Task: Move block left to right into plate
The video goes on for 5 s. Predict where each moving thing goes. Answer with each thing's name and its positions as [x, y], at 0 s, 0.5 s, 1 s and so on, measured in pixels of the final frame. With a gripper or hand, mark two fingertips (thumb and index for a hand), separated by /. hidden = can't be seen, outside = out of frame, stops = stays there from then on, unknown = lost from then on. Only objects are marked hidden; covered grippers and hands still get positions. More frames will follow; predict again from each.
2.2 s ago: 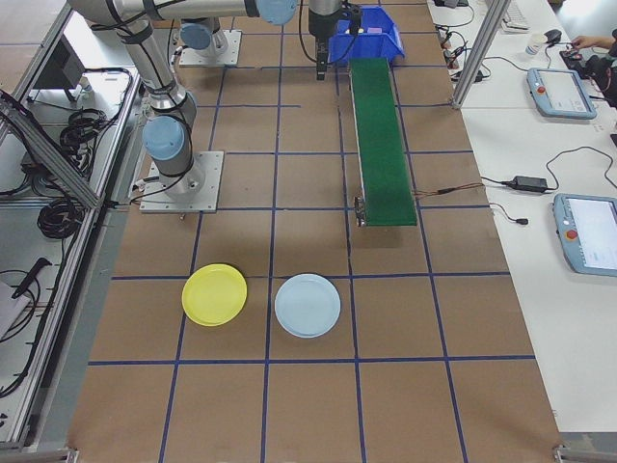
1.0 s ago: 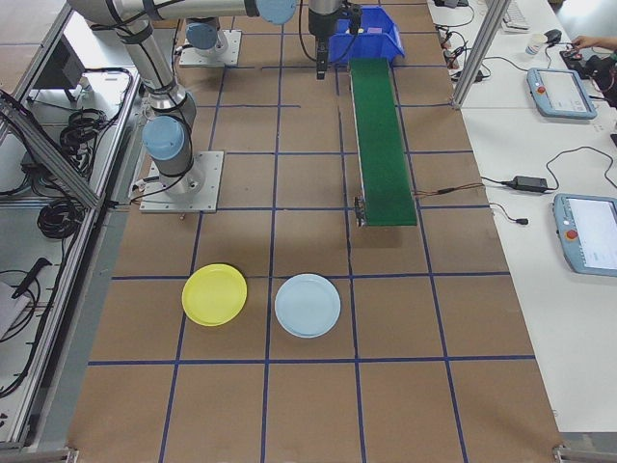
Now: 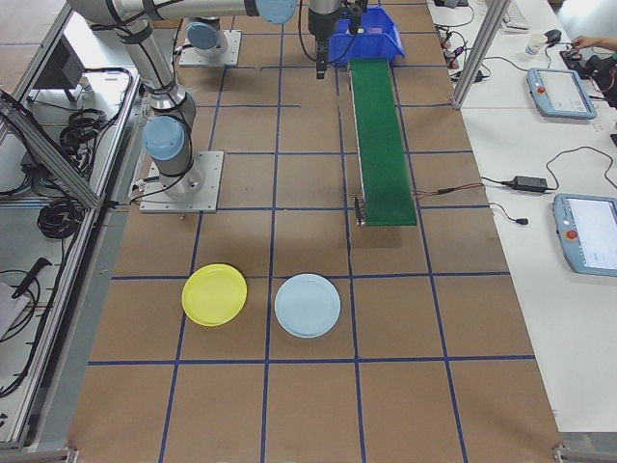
yellow block: hidden hidden hidden hidden [359, 26] [363, 11] [366, 23] [367, 42] [369, 61] [370, 67] [371, 72]
robot's left gripper: [366, 14]/[360, 26] [363, 20]/[354, 32] [362, 24]/[353, 34] [356, 36]/[351, 42] [356, 37]/[353, 40] [364, 7]/[361, 10] [367, 9]/[364, 13] [373, 37]/[368, 43] [376, 41]/[367, 51] [383, 21]/[373, 33] outside/[381, 6]

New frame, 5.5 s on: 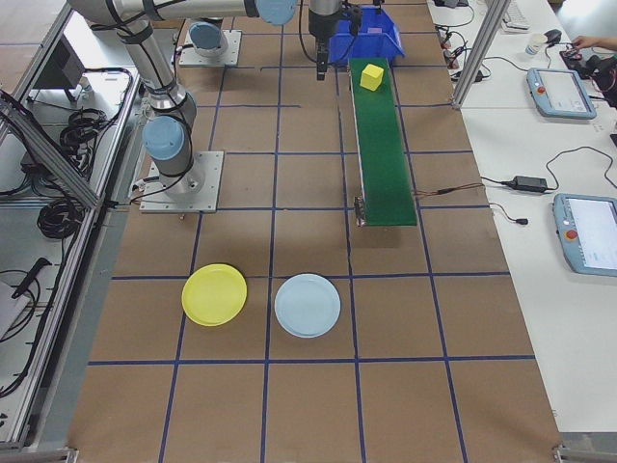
yellow block: [371, 77] [372, 83] [373, 89] [374, 95] [376, 100] [376, 107] [377, 114] [378, 122] [379, 130] [380, 137] [381, 143]
purple block: hidden hidden hidden hidden hidden hidden [371, 22] [372, 34] [372, 46] [372, 57] [373, 67]
robot's left gripper: [385, 2]/[381, 13] [376, 21]/[375, 31] [376, 29]/[374, 39] [377, 31]/[376, 40] [379, 39]/[378, 43] [383, 26]/[382, 31] [379, 14]/[378, 19] [378, 32]/[378, 37] [377, 40]/[377, 50] [376, 41]/[377, 52] [380, 28]/[380, 39]
robot's right gripper: [322, 59]/[322, 80] [322, 59]/[321, 79] [322, 59]/[321, 80] [324, 62]/[323, 83] [326, 65]/[325, 86] [342, 85]/[341, 108] [376, 121]/[375, 147] [392, 148]/[390, 175] [395, 148]/[392, 175] stops

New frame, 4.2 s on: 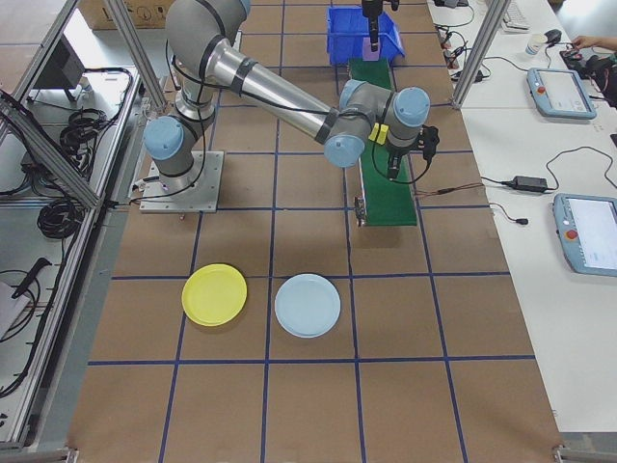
yellow block: [380, 132] [381, 139] [381, 146] [382, 153] [383, 160] [384, 167] [385, 174] [366, 191] [316, 224] [265, 257] [244, 272]
purple block: [371, 49] [373, 61] [374, 69] [375, 74] [376, 79] [376, 85] [377, 91] [378, 97] [379, 103] [380, 110] [381, 116]
robot's left gripper: [376, 40]/[377, 52] [377, 40]/[377, 51] [378, 17]/[378, 29] outside outside outside outside outside outside stops
robot's right gripper: [395, 147]/[391, 174] [397, 146]/[391, 172] [398, 148]/[392, 174] [402, 146]/[394, 172] [399, 149]/[391, 174] [398, 151]/[389, 177] [393, 172]/[391, 178] [385, 178]/[383, 184] [344, 199]/[343, 204] [276, 249]/[274, 255] [230, 276]/[226, 283]

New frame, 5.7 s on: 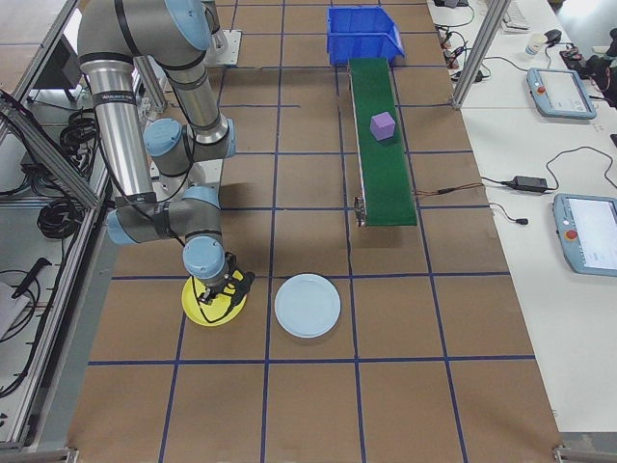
purple block: [383, 125] [383, 133] hidden hidden hidden [389, 169] [389, 173] [389, 180] [390, 189] [365, 237] [340, 278]
robot's right gripper: [231, 271]/[213, 299] [270, 262]/[256, 293] [330, 221]/[322, 250] [367, 185]/[370, 214] [380, 168]/[391, 193] [381, 156]/[391, 181] [384, 158]/[393, 183] [389, 166]/[397, 187] [392, 186]/[394, 192] [388, 219]/[390, 225] [331, 282]/[332, 290]

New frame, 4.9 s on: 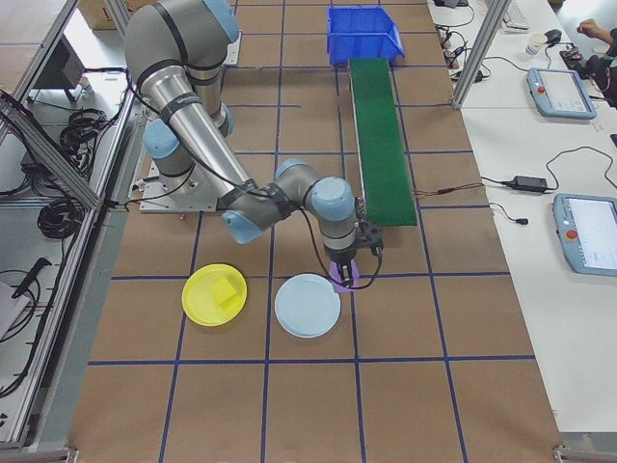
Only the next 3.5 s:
purple block: [344, 276] [327, 284] [310, 291] [295, 298] stops
person's hand: [582, 33]/[577, 30] [581, 33]/[575, 31] [580, 33]/[574, 33] [579, 34]/[573, 34] [579, 37]/[573, 37] [579, 39]/[573, 40] [579, 43]/[573, 43] [579, 46]/[574, 45]
robot's right gripper: [349, 270]/[350, 278] [303, 279]/[302, 309] [308, 280]/[307, 311] [341, 235]/[345, 263] [343, 146]/[349, 169] [332, 71]/[336, 91] [323, 52]/[325, 72] [319, 52]/[320, 72]

